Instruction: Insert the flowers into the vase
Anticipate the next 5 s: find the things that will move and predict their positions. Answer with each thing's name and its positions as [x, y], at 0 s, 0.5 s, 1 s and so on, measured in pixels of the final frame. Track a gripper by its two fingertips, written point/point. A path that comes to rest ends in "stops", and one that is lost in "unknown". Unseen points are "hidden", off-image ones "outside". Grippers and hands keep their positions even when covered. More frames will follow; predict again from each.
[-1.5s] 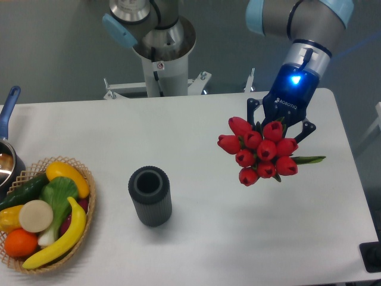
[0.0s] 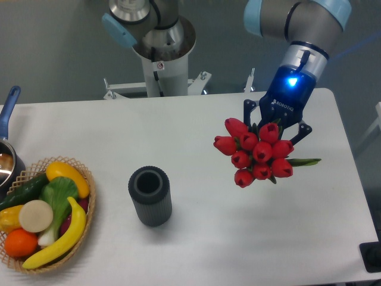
red tulip bouquet: [257, 153] [233, 157] [210, 148] [183, 124] [158, 117] [146, 116] [146, 126] [147, 138] [148, 150] [148, 159] [146, 166]
gripper: [265, 163]/[248, 155] [244, 171]/[227, 161] [219, 168]/[204, 157] [188, 152]/[174, 138] [157, 145]/[145, 129] [145, 144]/[134, 128] [145, 155]/[133, 139] [145, 162]/[134, 147] [148, 172]/[137, 157] [147, 183]/[137, 168] [146, 184]/[136, 170]

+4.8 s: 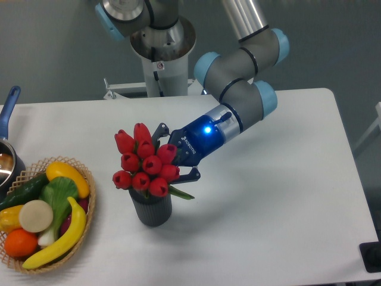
red tulip bouquet: [148, 164] [145, 166] [146, 169] [149, 171] [151, 171] [153, 171] [149, 172] [144, 174] [142, 177] stops
gripper: [147, 184]/[137, 169] [145, 184]/[135, 170] [146, 186]/[136, 173] [150, 188]/[140, 174] [153, 191]/[139, 171] [156, 192]/[139, 167] [162, 194]/[141, 166] [165, 193]/[141, 163] [178, 181]/[151, 154] [230, 161]/[199, 143] [272, 132]/[239, 120]

